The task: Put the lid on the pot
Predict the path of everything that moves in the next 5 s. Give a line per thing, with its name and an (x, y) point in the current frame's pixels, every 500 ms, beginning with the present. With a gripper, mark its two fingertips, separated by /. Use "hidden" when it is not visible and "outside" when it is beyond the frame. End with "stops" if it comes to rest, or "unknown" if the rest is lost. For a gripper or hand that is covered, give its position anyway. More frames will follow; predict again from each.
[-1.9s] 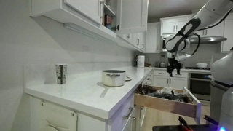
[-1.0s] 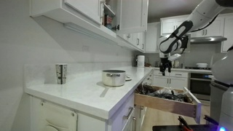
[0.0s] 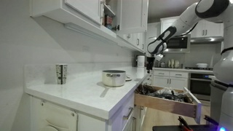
gripper: (151, 70)/(149, 73) (143, 69)/(141, 72) (139, 70)/(139, 73) (137, 69)/(138, 72) (131, 70)/(132, 73) (126, 71)/(127, 74) (124, 71)/(124, 74) (124, 72)/(124, 74) (124, 73)/(123, 75) (124, 74)/(123, 76) (124, 75)/(124, 76)

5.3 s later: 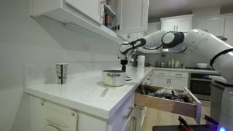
white pot lid with metal handle: (123, 78) (123, 78) (123, 77) (123, 75) (123, 71) (123, 69) (123, 68) (123, 66) stops
gripper: (124, 76)/(124, 76) (124, 76)/(124, 76) (124, 76)/(124, 76) (124, 73)/(124, 74) (124, 70)/(124, 71) (124, 68)/(124, 68) (124, 65)/(124, 65) stops

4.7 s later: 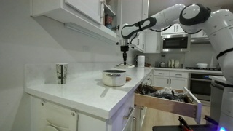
white pot lid with metal handle: (124, 66) (123, 66) (122, 67) (119, 68) (118, 69) (117, 69) (116, 69) (115, 70) stops
gripper: (125, 64)/(125, 64) (124, 64)/(124, 64) (122, 65)/(122, 65) (120, 66)/(121, 67) (118, 67)/(119, 67) (118, 67)/(118, 67) (117, 68)/(118, 68) (116, 68)/(117, 68) (116, 68)/(116, 69) (115, 68)/(115, 68) (114, 67)/(115, 68)

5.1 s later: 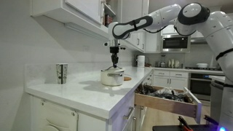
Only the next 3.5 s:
gripper: (114, 67)/(115, 68) (115, 67)/(116, 68) (114, 67)/(115, 67) (113, 67)/(114, 67) (113, 67)/(114, 67) (112, 63)/(114, 65) (114, 63)/(116, 64) (119, 61)/(120, 63)

